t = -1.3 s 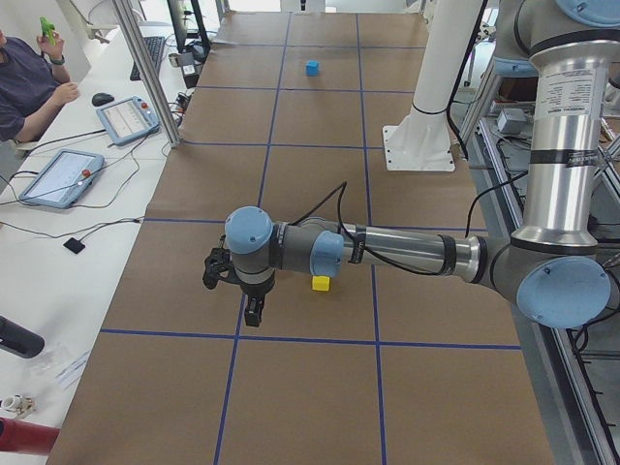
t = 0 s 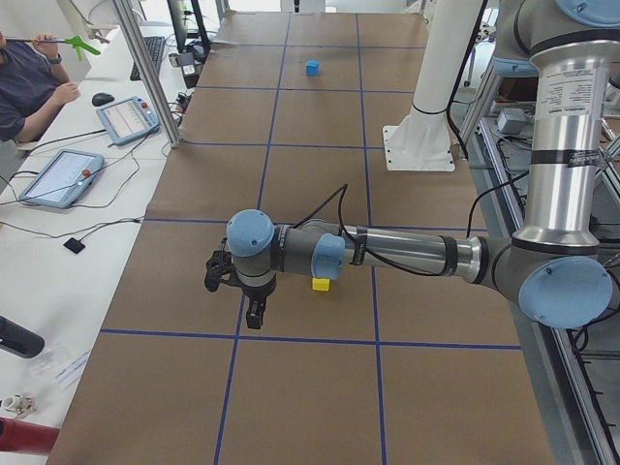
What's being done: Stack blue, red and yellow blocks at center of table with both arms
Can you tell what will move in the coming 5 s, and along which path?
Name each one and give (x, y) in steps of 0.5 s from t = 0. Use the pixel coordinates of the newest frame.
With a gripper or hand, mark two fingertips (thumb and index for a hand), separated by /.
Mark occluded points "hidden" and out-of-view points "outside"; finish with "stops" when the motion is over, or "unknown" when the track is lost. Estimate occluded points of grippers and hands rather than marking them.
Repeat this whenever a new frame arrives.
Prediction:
blue block: (312, 68) (312, 68) (312, 68) (312, 68) (312, 68) (312, 68) (312, 68) (311, 67) (310, 66) (303, 66) (288, 67)
green-handled reacher stick: (50, 42) (52, 46) (53, 50) (54, 53) (54, 50) (53, 48) (52, 52) (50, 57) (50, 63) (52, 63) (54, 54)
robot's right gripper: (299, 14)/(299, 6) (294, 47)/(296, 38) (301, 67)/(304, 56) (310, 66)/(311, 56) (311, 68)/(312, 58) (311, 70)/(313, 59) (313, 71)/(314, 61) (314, 73)/(315, 63) (313, 73)/(314, 67) (304, 65)/(306, 60) (288, 62)/(289, 56)

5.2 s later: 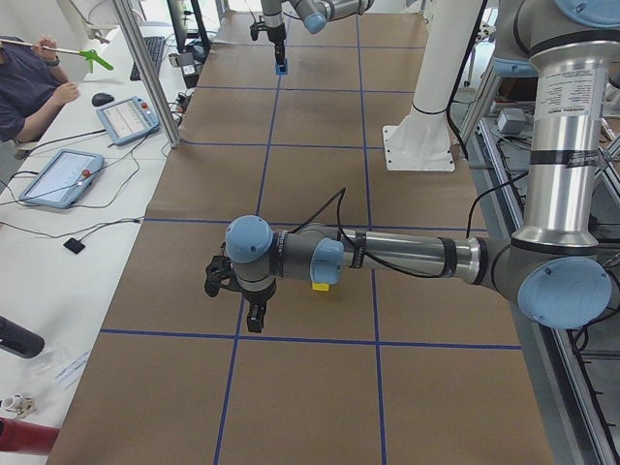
blue block: (281, 67) (283, 93) (286, 119) (288, 137) (291, 140) stops
green-handled reacher stick: (55, 50) (57, 54) (59, 58) (59, 59) (55, 53) (52, 49) (54, 55) (46, 58) (38, 53) (53, 51) (57, 52)
robot's left gripper: (259, 325)/(267, 291) (259, 325)/(267, 291) (260, 326)/(267, 292) (260, 328)/(267, 294) (260, 330)/(267, 296) (259, 330)/(266, 296) (255, 324)/(262, 291) (258, 281)/(263, 252) (283, 250)/(281, 226) (283, 257)/(279, 235) (273, 258)/(269, 237)
robot's right gripper: (284, 73)/(285, 67) (285, 110)/(284, 103) (291, 138)/(291, 130) (288, 143)/(290, 135) (290, 144)/(292, 136) (293, 146)/(295, 137) (289, 142)/(292, 129) (280, 103)/(283, 90) (276, 70)/(275, 57) (276, 61)/(274, 49) (277, 61)/(275, 49)

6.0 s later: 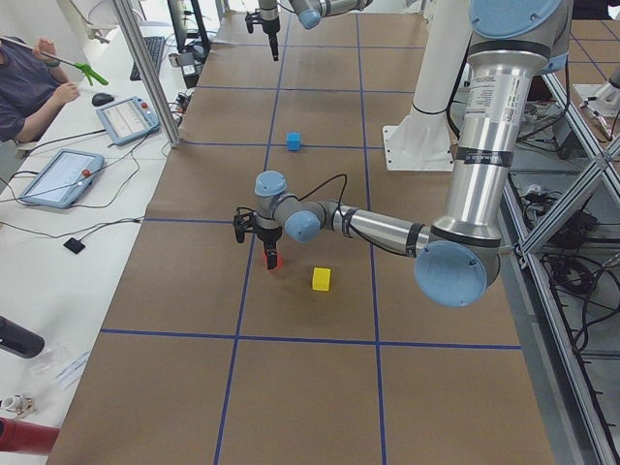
red block: (272, 259) (272, 259) (272, 259) (275, 231) (278, 200) (281, 171) (284, 156) (288, 141) (291, 130) stops
green-handled reacher stick: (54, 57) (41, 44) (27, 31) (34, 37) (45, 46) (53, 53) stops
robot's left gripper: (270, 268)/(267, 247) (273, 269)/(270, 248) (275, 269)/(272, 249) (275, 264)/(273, 252) (279, 229)/(277, 217) (286, 161)/(286, 152) (284, 125)/(283, 117) (288, 130)/(288, 122) (294, 137)/(294, 129) stops

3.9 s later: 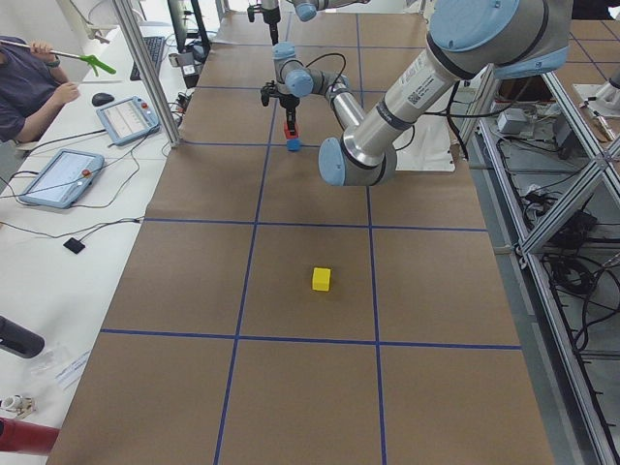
robot's left gripper: (293, 136)/(294, 127) (294, 138)/(295, 129) (294, 136)/(295, 128) (294, 136)/(295, 126) (292, 134)/(293, 119) (283, 137)/(287, 121) (285, 198)/(294, 179) (299, 268)/(307, 244) (301, 287)/(308, 262) stops

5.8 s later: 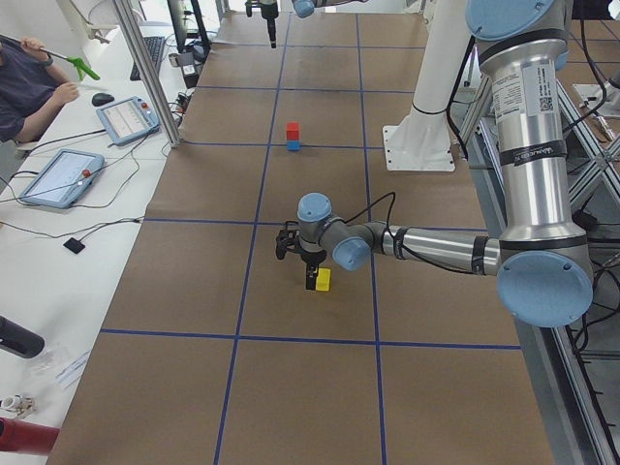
yellow block: (321, 279) (321, 279) (318, 262) (310, 217) (302, 173) (295, 141) (290, 113) (289, 112) (290, 116) stops
robot's left gripper: (311, 288)/(315, 264) (318, 291)/(322, 267) (322, 291)/(325, 271) (324, 264)/(326, 250) (305, 185)/(307, 174) (295, 127)/(296, 118) (292, 114)/(292, 106) (293, 119)/(293, 111) (292, 125)/(293, 117) stops

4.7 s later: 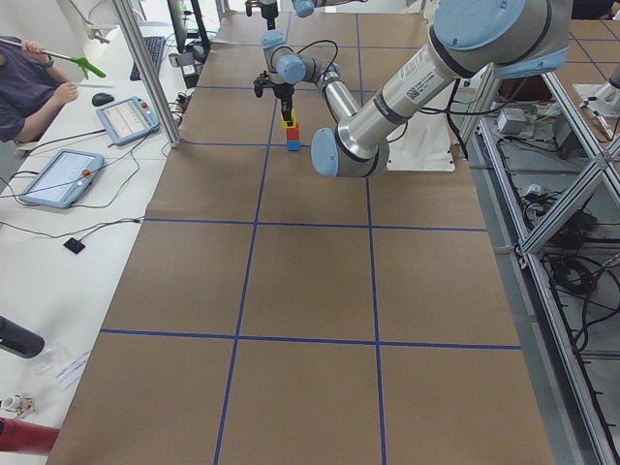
green-handled reacher stick: (52, 54) (52, 56) (52, 57) (51, 58) (53, 51) (52, 46) (49, 44) (45, 41) (47, 39) (46, 37) (42, 36)
hand on the left: (21, 46)/(34, 50) (21, 47)/(33, 51) (20, 48)/(33, 52) (20, 48)/(32, 52) (24, 44)/(36, 47) (28, 40)/(39, 41) (32, 37)/(41, 36) (37, 35)/(43, 31) (39, 33)/(45, 29) (39, 38)/(45, 34) (37, 47)/(44, 42)
hand on the right: (70, 84)/(77, 89) (70, 84)/(77, 89) (70, 84)/(77, 89) (70, 84)/(77, 89) (68, 81)/(77, 86) (65, 79)/(74, 82) (59, 77)/(70, 77) (53, 76)/(65, 72) (51, 78)/(64, 74) (50, 76)/(60, 72) (47, 72)/(55, 67)
robot's left gripper: (291, 127)/(292, 118) (290, 127)/(291, 117) (291, 126)/(290, 112) (288, 128)/(289, 112) (280, 196)/(286, 176) (264, 308)/(280, 280) (265, 373)/(280, 339) (273, 337)/(281, 303) (285, 338)/(291, 304) stops
robot's right gripper: (275, 49)/(274, 39) (275, 49)/(274, 39) (275, 48)/(274, 39) (275, 45)/(274, 36) (274, 42)/(273, 32) (275, 23)/(275, 13) (293, 9)/(293, 1) (299, 7)/outside (299, 1)/outside (303, 1)/outside (309, 4)/outside

